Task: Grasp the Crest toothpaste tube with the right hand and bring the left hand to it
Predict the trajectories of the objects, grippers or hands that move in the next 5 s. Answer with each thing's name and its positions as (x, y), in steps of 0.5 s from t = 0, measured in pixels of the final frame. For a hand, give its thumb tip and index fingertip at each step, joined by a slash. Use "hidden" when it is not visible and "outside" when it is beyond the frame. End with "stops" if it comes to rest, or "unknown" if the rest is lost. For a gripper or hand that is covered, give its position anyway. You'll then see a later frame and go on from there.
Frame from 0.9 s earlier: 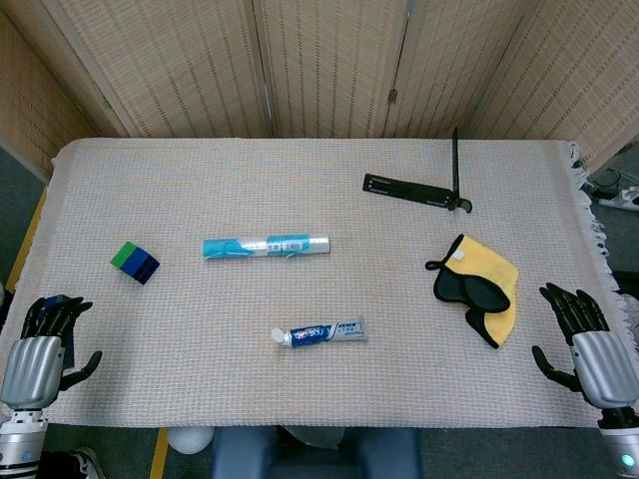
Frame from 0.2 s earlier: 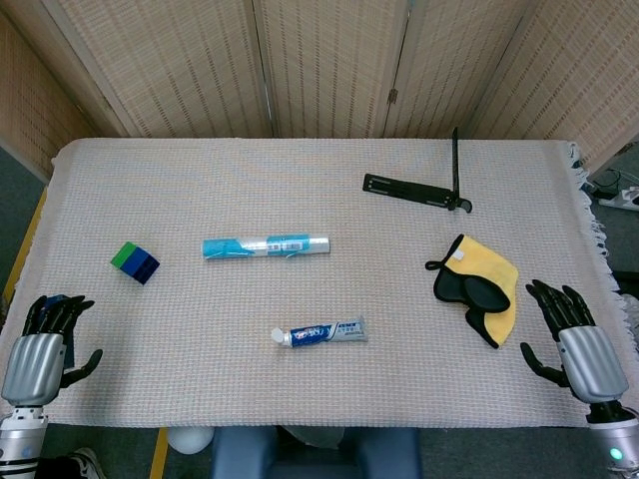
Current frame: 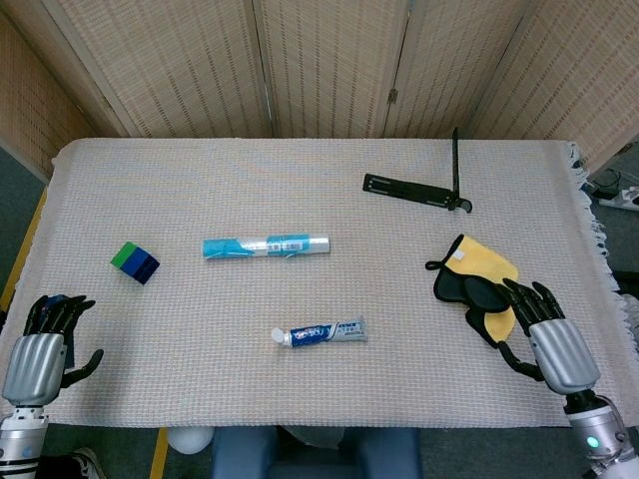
blue Crest toothpaste tube: (321, 332) (321, 332) (321, 332) (321, 333) (317, 333) (310, 331) (309, 321) (303, 318) (297, 319) (287, 316) (291, 322)
left robot hand: (102, 350)/(95, 302) (103, 353)/(97, 305) (99, 355)/(93, 307) (96, 357)/(89, 308) (96, 356)/(89, 308) (116, 347)/(116, 302) (177, 338)/(195, 304) (219, 350)/(251, 325) (222, 350)/(252, 325) (215, 344)/(239, 322) (212, 339)/(218, 277)
right robot hand: (499, 343)/(496, 285) (396, 343)/(372, 294) (340, 345)/(316, 314) (333, 341)/(316, 318) (329, 340)/(312, 320) (324, 338)/(309, 318) (326, 327)/(308, 306) (321, 324)/(300, 303) (314, 325)/(295, 305) (304, 323)/(290, 305) (307, 331)/(295, 310)

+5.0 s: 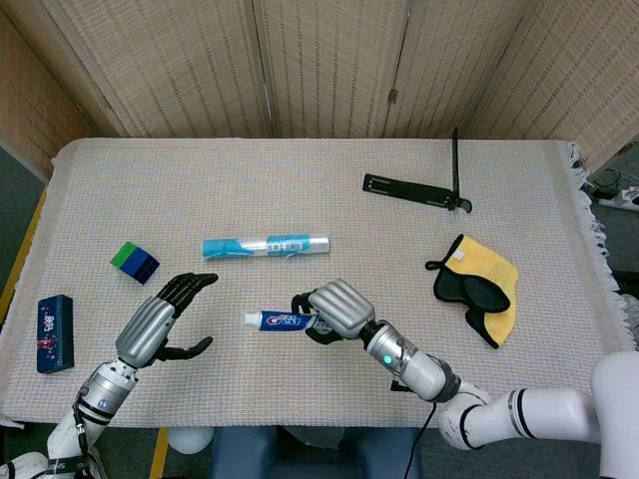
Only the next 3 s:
blue Crest toothpaste tube: (291, 322) (265, 338) (250, 343) (240, 346) (242, 347) (290, 332) (313, 322)
left robot hand: (212, 339)/(218, 277) (214, 340)/(218, 262) (222, 343)/(231, 263) (235, 346)/(245, 267) (235, 343)/(247, 264) (217, 335)/(218, 260) (194, 325)/(188, 256)
right robot hand: (307, 331)/(295, 310) (279, 350)/(268, 329) (262, 356)/(252, 334) (249, 360)/(240, 337) (249, 360)/(240, 337) (302, 342)/(290, 322) (326, 327)/(300, 291)

